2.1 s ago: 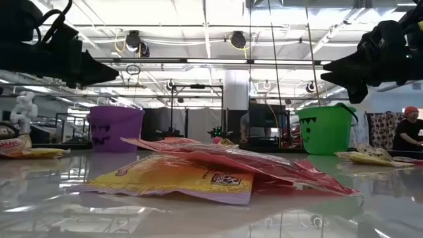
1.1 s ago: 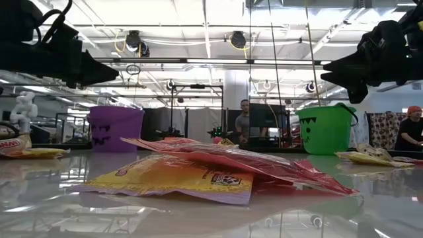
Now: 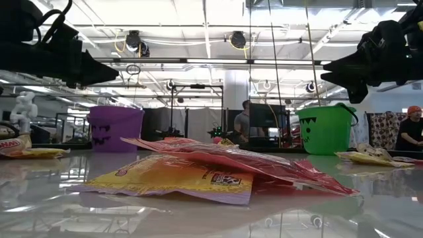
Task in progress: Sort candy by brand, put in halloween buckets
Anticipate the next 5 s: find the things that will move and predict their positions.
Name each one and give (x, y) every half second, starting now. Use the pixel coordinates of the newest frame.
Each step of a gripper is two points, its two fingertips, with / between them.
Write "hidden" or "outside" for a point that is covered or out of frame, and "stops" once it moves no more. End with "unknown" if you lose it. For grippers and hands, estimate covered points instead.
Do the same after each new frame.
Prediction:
yellow candy packet: (373, 160) (373, 160) (373, 160) (373, 160) (373, 160) (373, 160) (373, 160) (373, 160) (373, 160) (346, 146) (278, 108)
beige candy bar: (374, 153) (374, 153) (374, 153) (374, 153) (374, 153) (374, 153) (374, 153) (374, 153) (375, 154) (371, 154) (362, 154)
robot's left gripper: (116, 79)/(119, 75) (116, 79)/(119, 75) (116, 79)/(119, 75) (116, 78)/(119, 71) (116, 81)/(119, 69) (122, 58)/(124, 46) (158, 52)/(160, 44) (167, 60)/(169, 52) (167, 60)/(169, 53) (167, 60)/(169, 52) (156, 37)/(159, 28)
robot's right gripper: (323, 70)/(320, 78) (323, 70)/(320, 77) (322, 70)/(320, 77) (320, 62)/(319, 72) (312, 46)/(311, 58) (274, 42)/(275, 51) (353, 68)/(355, 73) (341, 109)/(352, 113) (361, 150)/(371, 149) (377, 172)/(383, 171) (283, 109)/(283, 109)

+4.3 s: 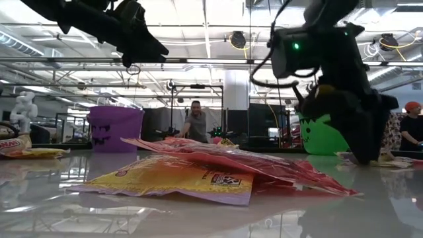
yellow candy packet: (373, 161) (305, 123) (235, 77) (168, 45) (128, 63) (133, 86) hidden hidden hidden hidden hidden
beige candy bar: (375, 154) (365, 154) stops
robot's left gripper: (167, 60)/(169, 53) (162, 45)/(164, 36) (146, 38)/(149, 29) (120, 76)/(127, 71) (104, 92)/(112, 87) (105, 92)/(113, 84) (105, 92)/(113, 84) (121, 79)/(127, 72) (137, 61)/(140, 54) (143, 68)/(146, 61) (152, 59)/(155, 52)
robot's right gripper: (370, 169)/(378, 166) (332, 140)/(333, 140) (205, 47)/(205, 47) (161, 42)/(161, 42) (124, 57)/(124, 57) (129, 84)/(130, 86) (130, 85)/(135, 93) (169, 83)/(173, 91) (217, 95)/(220, 101) (258, 95)/(260, 98) (325, 139)/(335, 136)

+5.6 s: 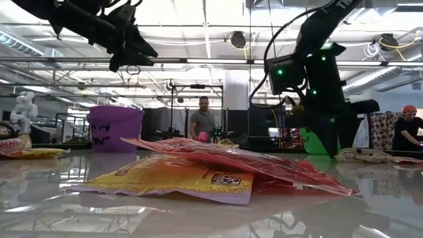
yellow candy packet: (349, 156) (291, 133) (234, 109) (174, 49) (130, 69) (125, 95) hidden hidden hidden hidden hidden
robot's left gripper: (155, 64)/(158, 55) (154, 65)/(158, 56) (154, 65)/(157, 57) (116, 95)/(121, 88) (78, 110)/(84, 104) (78, 110)/(84, 105) (87, 108)/(94, 103) (94, 105)/(100, 100) (96, 105)/(102, 100) (100, 102)/(106, 95) (91, 97)/(100, 86)
robot's right gripper: (338, 160)/(349, 157) (332, 156)/(332, 156) (221, 92)/(221, 92) (174, 37)/(174, 37) (131, 59)/(131, 59) (127, 84)/(127, 85) (128, 71)/(130, 76) (118, 34)/(116, 43) (117, 57)/(114, 65) (122, 47)/(118, 55) (110, 10)/(101, 15)

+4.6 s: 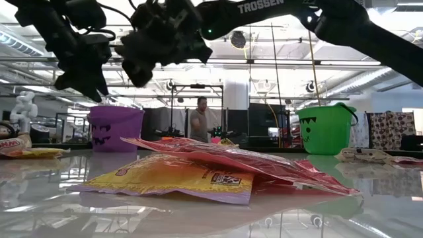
robot's left gripper: (100, 102)/(107, 95) (80, 97)/(90, 85) (45, 76)/(49, 63) (48, 75)/(52, 62) (51, 76)/(55, 64) (52, 76)/(58, 64) (53, 77)/(60, 65) (22, 31)/(19, 6) outside outside outside
robot's right gripper: (123, 39)/(118, 47) outside/(85, 0) outside outside outside outside outside outside (21, 100)/(45, 111) (15, 96)/(41, 109) (15, 98)/(43, 112)

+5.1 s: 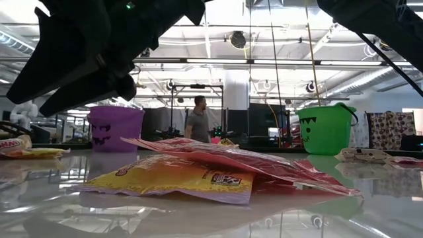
yellow-orange candy packet: hidden hidden (7, 81) (13, 89) (86, 67) (127, 69) (129, 81) (124, 92) hidden hidden hidden
robot's left gripper: outside outside (0, 76)/outside outside (30, 62)/(8, 41) (72, 56)/(68, 39) (106, 52)/(114, 36) (108, 53)/(115, 39) (108, 54)/(112, 41) (112, 60)/(118, 51) (115, 72)/(121, 64)
robot's right gripper: (15, 98)/(43, 112) outside/(14, 78) outside/(19, 75) (28, 86)/(28, 86) (107, 63)/(108, 63) (137, 70)/(137, 70) (134, 83)/(134, 83) (132, 87)/(133, 88) (130, 94)/(137, 98) (201, 105)/(206, 110) (217, 114)/(221, 118)

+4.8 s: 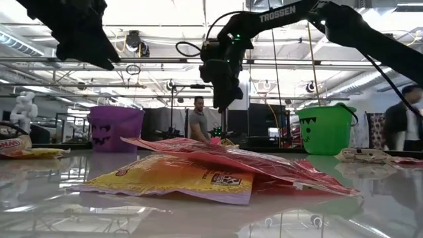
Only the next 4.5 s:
yellow candy packet with lilac edge: (227, 144) (227, 144) (230, 144) (233, 143) (179, 98) (142, 79) (124, 84) hidden hidden hidden
robot's left gripper: (114, 69)/(120, 62) (116, 73)/(122, 66) (117, 76)/(125, 69) (117, 76)/(125, 69) (116, 77)/(123, 69) (96, 84)/(100, 72) (100, 84)/(106, 72) (104, 83)/(110, 72) (129, 30)/(132, 11) (118, 7)/outside
robot's right gripper: (215, 108)/(219, 113) (220, 134)/(224, 137) (228, 145)/(231, 146) (228, 138)/(228, 138) (192, 99)/(192, 99) (133, 50)/(133, 50) (129, 83)/(129, 83) (124, 84)/(125, 86) (128, 46)/(128, 54) (95, 39)/(93, 48)

